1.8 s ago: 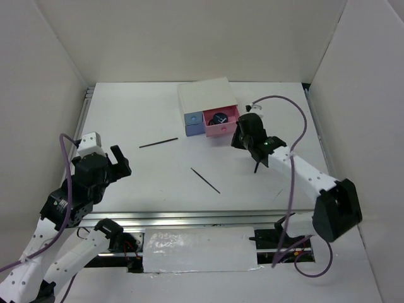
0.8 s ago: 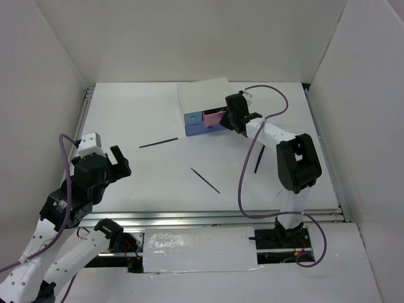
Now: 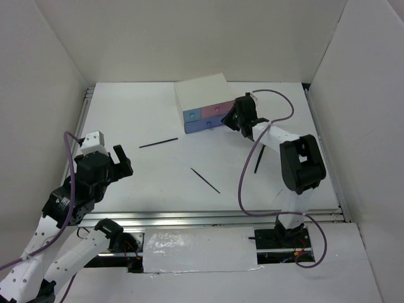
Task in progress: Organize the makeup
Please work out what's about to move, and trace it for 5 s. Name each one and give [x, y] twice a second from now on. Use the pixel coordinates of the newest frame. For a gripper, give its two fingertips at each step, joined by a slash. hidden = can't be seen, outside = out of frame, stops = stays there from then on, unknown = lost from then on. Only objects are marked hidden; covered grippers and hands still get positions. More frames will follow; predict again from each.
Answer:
robot's left gripper: [105, 165]/[130, 159] [105, 165]/[130, 159] [105, 165]/[130, 159] [106, 165]/[131, 159] [108, 164]/[132, 159] [109, 164]/[133, 159] [110, 164]/[134, 159] [110, 164]/[134, 159] [122, 163]/[145, 155] [146, 140]/[163, 127] [155, 141]/[165, 124]
robot's right gripper: [223, 120]/[224, 121] [209, 125]/[216, 132] [207, 119]/[211, 127] [207, 122]/[210, 127] [208, 122]/[209, 124] [209, 124]/[211, 127] [213, 135]/[214, 137] [213, 136]/[218, 144] [217, 135]/[224, 142] [222, 155]/[234, 157] [224, 164]/[237, 166]

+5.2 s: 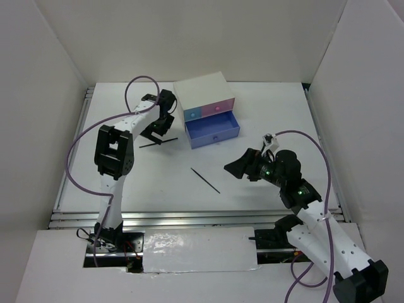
thin black makeup brush: [158, 143] [158, 143] [158, 144] [159, 143] [161, 142] [164, 129] [188, 106] [207, 104] [208, 126] stops
robot's left gripper: [159, 144]/[168, 128] [162, 149]/[170, 134] [164, 148]/[169, 137] [166, 147]/[167, 145] [166, 148]/[167, 146] [163, 135]/[165, 134] [186, 111]/[188, 112] [204, 112]/[206, 114] [204, 122]/[207, 124] [192, 107]/[211, 117] [174, 142]/[195, 134]
robot's right gripper: [225, 165]/[238, 167] [226, 167]/[239, 168] [227, 171]/[240, 171] [230, 170]/[243, 170] [230, 171]/[243, 171] [231, 172]/[244, 171] [235, 169]/[249, 169] [238, 169]/[253, 167] stops

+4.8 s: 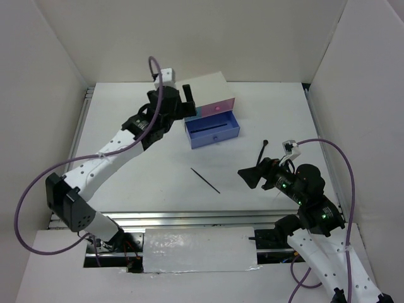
thin black makeup brush: [205, 181] [205, 181] [205, 181] [205, 181] [202, 181] [192, 184] [180, 186] [166, 188] [163, 190] [168, 189] [171, 188]
robot's left gripper: [171, 107]/[195, 103] [186, 167]/[205, 157] [188, 173]/[204, 162] [189, 176]/[199, 169] [195, 173]/[196, 173] [194, 172]/[194, 172] [190, 168]/[191, 167] [159, 176]/[178, 167] [153, 186]/[166, 181] [161, 181]/[167, 178] [165, 178]/[174, 174]
robot's right gripper: [238, 169]/[254, 167] [238, 171]/[253, 170] [239, 173]/[253, 170] [239, 174]/[253, 172] stops

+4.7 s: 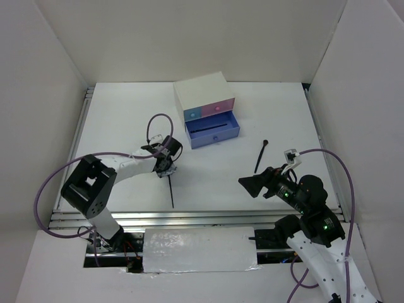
thin black makeup brush: [170, 188] [172, 188] [174, 188] [175, 188] [171, 191] [176, 179] hidden [201, 133] [201, 133] [205, 135] [206, 135]
robot's left gripper: [164, 179]/[170, 177] [164, 179]/[176, 174] [164, 185]/[176, 182] [172, 184]/[172, 184] [173, 182]/[173, 182] [183, 162]/[183, 162] [217, 117]/[217, 117] [210, 117]/[210, 117] [217, 115]/[217, 115] [207, 113]/[220, 124] [160, 124]/[184, 123]
robot's right gripper: [239, 177]/[252, 175] [240, 178]/[253, 176] [241, 179]/[254, 176] [242, 180]/[255, 177] [244, 180]/[257, 177] [245, 179]/[258, 176] [244, 178]/[258, 176] [244, 179]/[258, 176] [241, 175]/[256, 173] [238, 171]/[253, 170] [239, 157]/[257, 167]

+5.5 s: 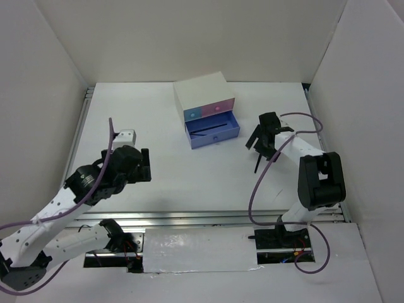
wide blue drawer: [212, 129] [212, 129] [212, 129] [212, 129] [212, 129] [212, 129] [212, 129] [212, 129] [211, 128] [209, 122] [208, 121]
round-tipped black makeup brush: [261, 157] [261, 157] [260, 157] [249, 156] [234, 143] [218, 123] [205, 122] [203, 122] [202, 121] hidden hidden
robot's right gripper: [251, 148]/[268, 158] [257, 152]/[266, 157] [258, 152]/[263, 154] [256, 155]/[257, 156] [223, 127]/[224, 129] [221, 117]/[221, 119] [215, 112]/[218, 122] [225, 148]/[225, 148] [216, 139]/[216, 139] [212, 126]/[212, 126] [213, 124]/[213, 124]

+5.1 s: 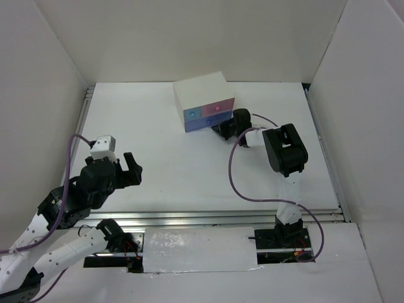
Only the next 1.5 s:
robot's left gripper: [117, 169]/[142, 167] [116, 166]/[141, 162] [99, 167]/[125, 160] [85, 174]/[108, 165]
robot's right gripper: [214, 126]/[214, 126] [233, 114]/[244, 124] [278, 147]/[300, 153] [293, 174]/[317, 178]

